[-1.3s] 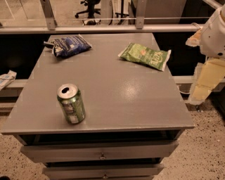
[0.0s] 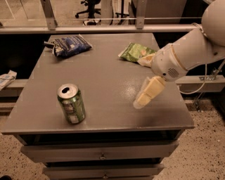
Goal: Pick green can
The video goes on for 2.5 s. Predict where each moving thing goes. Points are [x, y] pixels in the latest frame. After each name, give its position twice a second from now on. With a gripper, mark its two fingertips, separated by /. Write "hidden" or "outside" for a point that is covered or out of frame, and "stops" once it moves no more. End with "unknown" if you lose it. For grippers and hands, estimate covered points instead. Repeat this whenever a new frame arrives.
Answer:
green soda can: [71, 104] [71, 104] [71, 104] [71, 104] [71, 104] [77, 93]
robot gripper: [136, 106]/[139, 62] [116, 111]/[118, 68] [98, 118]/[99, 75] [78, 124]/[81, 77] [62, 122]/[67, 82] [66, 105]/[72, 78]

